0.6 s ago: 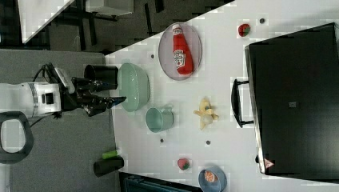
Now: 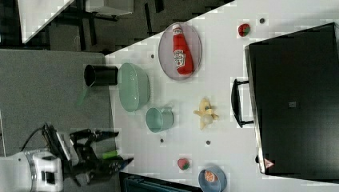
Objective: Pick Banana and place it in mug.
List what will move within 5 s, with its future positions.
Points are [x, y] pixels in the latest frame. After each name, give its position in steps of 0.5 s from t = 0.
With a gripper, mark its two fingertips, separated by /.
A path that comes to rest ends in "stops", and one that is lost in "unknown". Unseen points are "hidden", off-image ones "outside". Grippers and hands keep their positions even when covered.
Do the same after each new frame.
peeled toy banana: [206, 114] [206, 114] [206, 113] [206, 113] [201, 110] [191, 107] [157, 109] [136, 116] [124, 126] [132, 126] [144, 124]
black robot gripper: [133, 159]/[119, 134] [177, 138]/[166, 130] [201, 126]/[193, 125] [211, 120]/[204, 119] [209, 115]/[202, 114] [198, 111]/[192, 110] [164, 115]/[156, 113] [143, 122]/[135, 120] [130, 133]/[122, 129] [134, 132]/[126, 127] [142, 130]/[132, 123]

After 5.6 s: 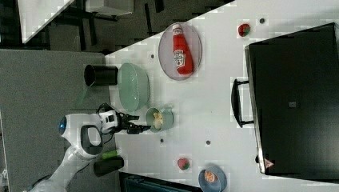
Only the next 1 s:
black robot gripper: [150, 127]/[139, 118] [133, 125]/[121, 112] [117, 124]/[104, 107]

